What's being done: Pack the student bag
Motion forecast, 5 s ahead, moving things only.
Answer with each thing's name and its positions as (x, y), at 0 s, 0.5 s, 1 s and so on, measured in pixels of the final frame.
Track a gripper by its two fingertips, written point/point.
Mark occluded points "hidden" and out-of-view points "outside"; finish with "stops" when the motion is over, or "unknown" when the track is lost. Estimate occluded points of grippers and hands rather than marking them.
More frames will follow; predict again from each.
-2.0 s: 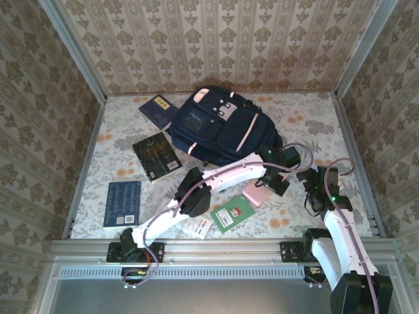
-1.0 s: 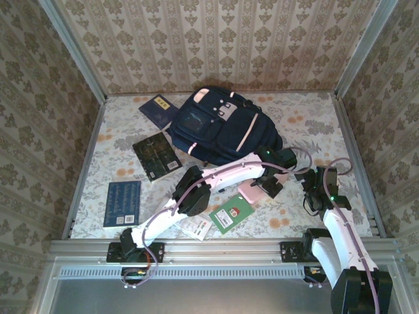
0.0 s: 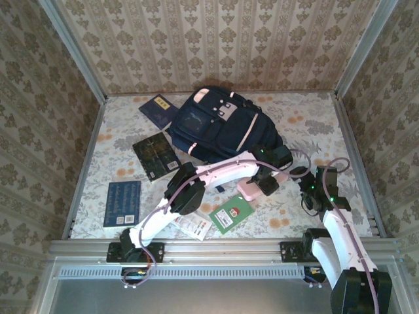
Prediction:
pink pencil case: (263, 183) (262, 181) (265, 178) (278, 173) (278, 166) (280, 152) (275, 149) (270, 147) (265, 146) (259, 151) (257, 153)
robot's left gripper: (256, 177)/(267, 189) (256, 176)/(267, 187) (254, 175)/(268, 187) (245, 146)/(263, 155) (238, 152)/(254, 145) (253, 155)/(260, 138) (261, 145)/(263, 136) (252, 141)/(253, 134) (248, 141)/(249, 136) (240, 144)/(240, 138) (239, 150)/(239, 144)
robot's right gripper: (294, 173)/(304, 193) (279, 168)/(284, 183) (278, 166)/(280, 172) (295, 162)/(297, 168) (297, 154)/(299, 160) (299, 143)/(300, 148) (298, 137)/(298, 142) (294, 134)/(297, 149) (285, 137)/(290, 152) (278, 137)/(283, 152) (266, 146)/(267, 152)

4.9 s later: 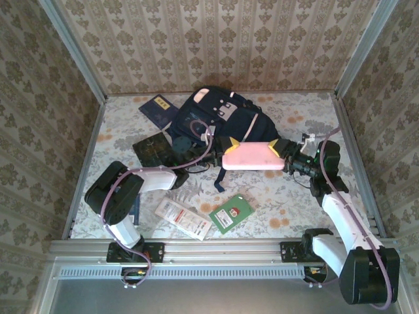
pink pencil case: (254, 156) (271, 145) (288, 133) (296, 127) (298, 124) (298, 126) (302, 128) (296, 129) (265, 128) hidden (224, 136)
robot's left gripper: (239, 150)/(239, 144) (234, 154)/(235, 140) (216, 128)/(234, 127) (235, 132)/(248, 134) (245, 134)/(255, 136) (255, 138)/(255, 138) (244, 120)/(244, 120) (234, 100)/(234, 100) (236, 96)/(236, 95) (230, 87)/(230, 87) (224, 85)/(225, 85)
robot's right gripper: (269, 144)/(270, 153) (271, 150)/(271, 154) (299, 139)/(300, 145) (321, 118)/(321, 125) (320, 117)/(321, 123) (315, 122)/(316, 129) (321, 123)/(322, 130) (314, 124)/(315, 131) (273, 121)/(276, 127) (226, 108)/(234, 120) (246, 108)/(262, 122)

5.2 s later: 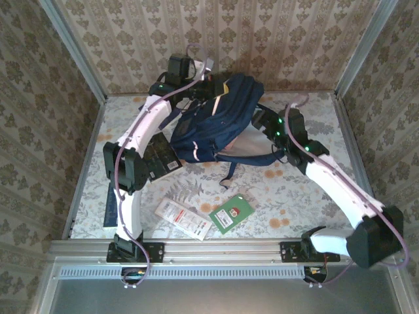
navy blue backpack: (225, 121) (230, 133) stops
green notebook: (232, 213) (232, 213) (232, 213) (232, 213) (232, 212) (232, 209) (235, 210) (238, 210) (240, 209) (242, 200) (241, 183)
robot's left gripper: (228, 91)/(228, 91) (246, 121)/(254, 120) (206, 145)/(218, 146) (205, 194)/(217, 195) (220, 199)/(230, 200) (224, 201)/(233, 201) (226, 203)/(233, 203) (228, 203)/(233, 203) (229, 204)/(233, 204) (222, 196)/(232, 193) (231, 178)/(239, 173)
robot's right gripper: (257, 116)/(274, 129) (283, 149)/(301, 161) (254, 185)/(272, 186) (240, 215)/(256, 217) (236, 211)/(250, 215) (237, 192)/(247, 201) (243, 195)/(255, 202) (240, 198)/(252, 205) (246, 199)/(248, 201) (251, 193)/(252, 194) (256, 168)/(257, 170)

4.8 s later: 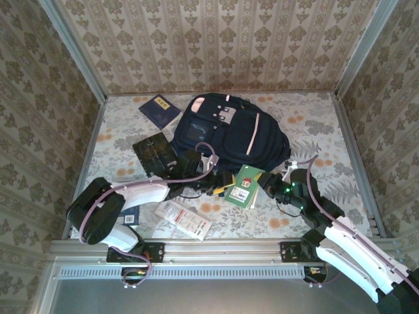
green notebook: (245, 186) (236, 177) (234, 177) (235, 165) (242, 143) (247, 140) (250, 141) (267, 148) (283, 155) (285, 165) (286, 174)
robot's left gripper: (227, 188)/(235, 182) (231, 165)/(238, 163) (235, 165)/(236, 166) (232, 149)/(233, 148) (234, 133)/(233, 131) (238, 129)/(237, 128) (238, 129)/(237, 127) (239, 137)/(239, 131) (238, 121)/(249, 118) (248, 138)/(255, 138) (256, 139)/(261, 139)
robot's right gripper: (256, 178)/(257, 179) (246, 163)/(247, 164) (244, 168)/(245, 168) (240, 166)/(244, 171) (244, 162)/(245, 166) (246, 156)/(250, 162) (246, 151)/(248, 154) (258, 155)/(259, 156) (283, 164)/(285, 165) (292, 175)/(294, 176) (286, 180)/(288, 181)

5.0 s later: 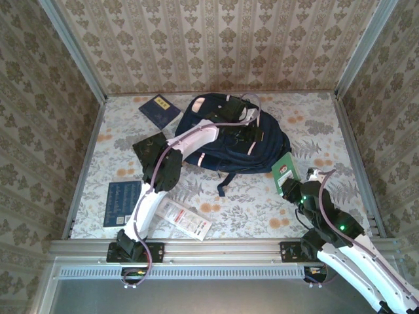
navy blue backpack: (230, 133) (230, 133) (229, 133) (228, 129) (231, 133) (232, 134) (235, 139) (238, 145) stops
pink pencil case: hidden hidden hidden (238, 145) (241, 151) (243, 153) hidden hidden hidden hidden hidden
green notebook: (286, 174) (287, 173) (293, 166) (283, 145) (252, 132) hidden hidden hidden hidden hidden hidden
robot's left gripper: (256, 139)/(261, 139) (257, 139)/(258, 139) (248, 119)/(248, 119) (236, 106)/(236, 106) (235, 102)/(235, 102) (235, 101)/(235, 101) (240, 107)/(240, 107) (251, 127)/(258, 126) (183, 112)/(195, 113) (125, 184)/(142, 170) (133, 198)/(149, 183)
robot's right gripper: (286, 180)/(288, 181) (287, 180)/(289, 181) (293, 172)/(295, 173) (282, 148)/(284, 150) (249, 132)/(250, 134) (227, 125)/(238, 136) (274, 135)/(289, 148) (296, 147)/(312, 160) (260, 160)/(280, 163) (221, 184)/(241, 177) (185, 220)/(201, 200)

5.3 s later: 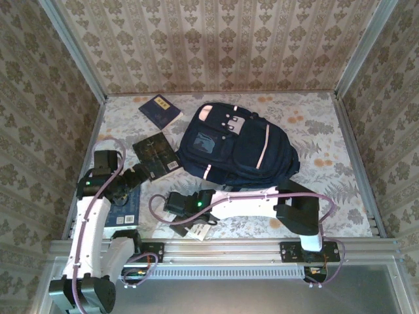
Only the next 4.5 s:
white stationery packet: (183, 219) (183, 220) (183, 221) (185, 214) (187, 208) (187, 202) (186, 197) (181, 178) (183, 170) (184, 166)
robot's left gripper: (128, 190)/(145, 175) (124, 181)/(146, 171) (125, 181)/(147, 171) (140, 195)/(158, 182) (157, 206)/(165, 190) (166, 199)/(171, 188) (167, 184)/(167, 184) (157, 167)/(157, 167) (160, 160)/(160, 160) (161, 158)/(161, 158)
robot's right gripper: (179, 224)/(194, 203) (180, 231)/(195, 212) (181, 229)/(193, 213) (182, 223)/(195, 210) (183, 215)/(197, 207) (182, 214)/(197, 208) (183, 209)/(201, 201) (205, 173)/(223, 175) (200, 168)/(209, 180) (196, 168)/(198, 172)

